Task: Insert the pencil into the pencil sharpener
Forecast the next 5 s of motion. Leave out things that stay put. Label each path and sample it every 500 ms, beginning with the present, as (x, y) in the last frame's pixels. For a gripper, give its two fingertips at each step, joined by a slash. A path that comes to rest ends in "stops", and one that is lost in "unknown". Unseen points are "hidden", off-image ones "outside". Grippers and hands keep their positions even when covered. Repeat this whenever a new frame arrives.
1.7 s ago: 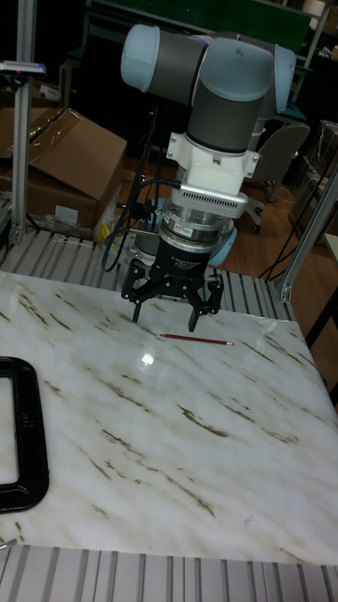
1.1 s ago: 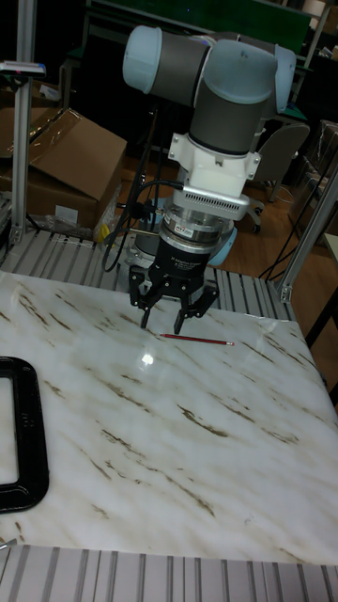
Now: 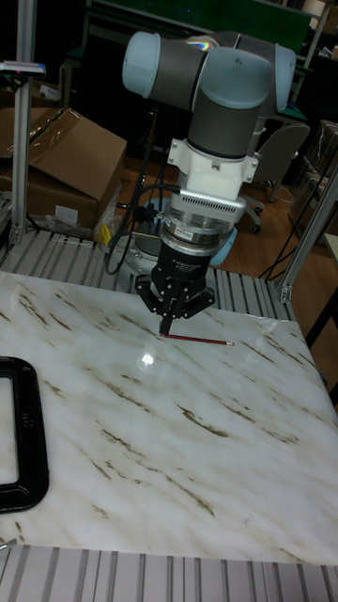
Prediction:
black two-finger gripper: (162, 333)/(166, 334) (162, 334)/(166, 335) (163, 336)/(166, 337) (162, 340)/(166, 340) (161, 346)/(164, 347) (168, 347)/(172, 348) (180, 340)/(184, 341) (183, 328)/(186, 329) (183, 314)/(186, 314) (191, 294)/(195, 294) (200, 293)/(204, 293)

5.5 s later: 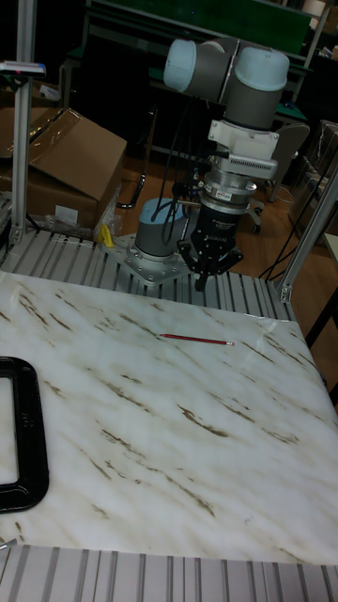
black two-finger gripper: (198, 290)/(202, 290) (199, 288)/(204, 288) (200, 286)/(207, 286) (206, 297)/(214, 298) (205, 318)/(212, 319) (201, 331)/(204, 332) (199, 333)/(201, 334) (203, 331)/(206, 331) (209, 328)/(212, 328) (214, 324)/(218, 324) (209, 329)/(217, 325)

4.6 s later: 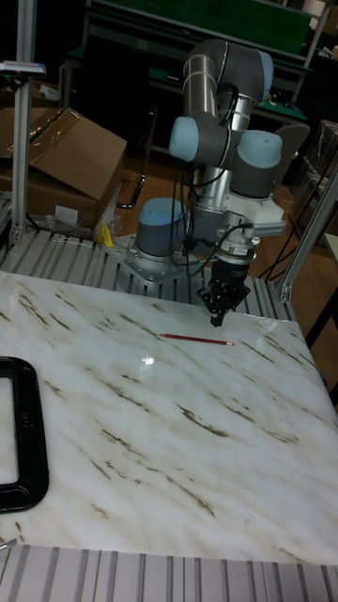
black two-finger gripper: (215, 326)/(219, 325) (208, 330)/(216, 325) (207, 333)/(215, 328) (213, 331)/(216, 330) (215, 330)/(217, 328) (217, 329)/(218, 327) (217, 329)/(218, 326) (215, 332)/(216, 324) (214, 335)/(214, 323) stops

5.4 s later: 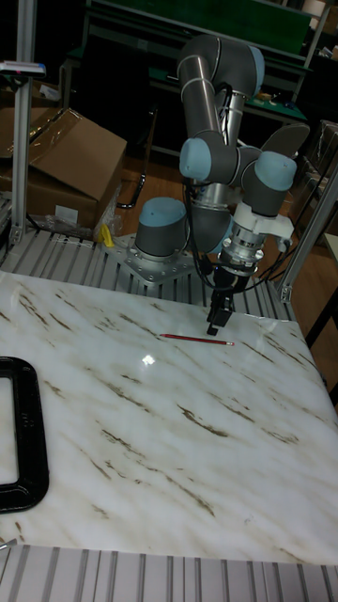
red pencil: (198, 340) (198, 340) (198, 340) (198, 340) (197, 340) (197, 340) (197, 340) (189, 338) (178, 335) (170, 337) (164, 341)
black two-finger gripper: (211, 334)/(211, 322) (212, 335)/(211, 322) (213, 340)/(212, 327) (213, 344)/(212, 332) (213, 347)/(212, 337) (213, 347)/(213, 340) (213, 346)/(213, 343) (205, 344)/(205, 341) (196, 341)/(196, 338) (187, 343)/(188, 340) (180, 349)/(181, 346)

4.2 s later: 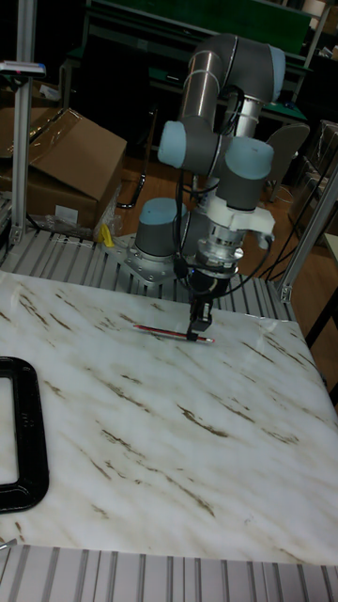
red pencil: (174, 334) (168, 338) (162, 343) (159, 347) (159, 349) (158, 352) (159, 346) (161, 340) (160, 339) (150, 343) (138, 348)
black two-finger gripper: (192, 340)/(192, 337) (185, 345)/(185, 342) (178, 351)/(178, 348) (175, 354)/(176, 351) (176, 356)/(176, 353) (177, 358)/(177, 355) (178, 351)/(178, 348) (180, 344)/(179, 341) (179, 343)/(179, 340) (170, 346)/(169, 343) (158, 350)/(158, 347)

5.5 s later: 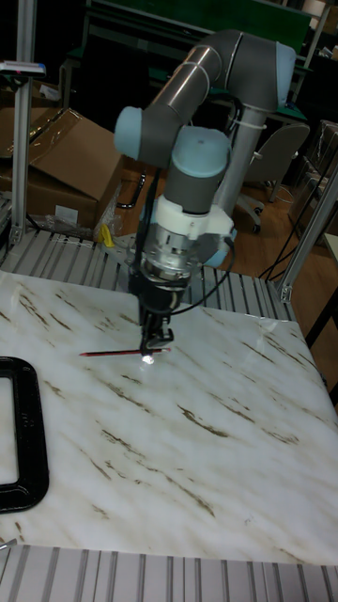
red pencil: (125, 352) (107, 356) (89, 360) (72, 361) (59, 361) (49, 359) (41, 357) (36, 356) (31, 355) (27, 353) (25, 351)
black two-finger gripper: (147, 354)/(146, 351) (130, 358)/(129, 355) (113, 362)/(112, 359) (97, 362)/(96, 359) (85, 360)/(84, 357) (75, 357)/(75, 354) (69, 355)/(68, 352) (63, 354)/(63, 351) (58, 353)/(57, 350) (54, 350)/(54, 347) (53, 349)/(52, 345)

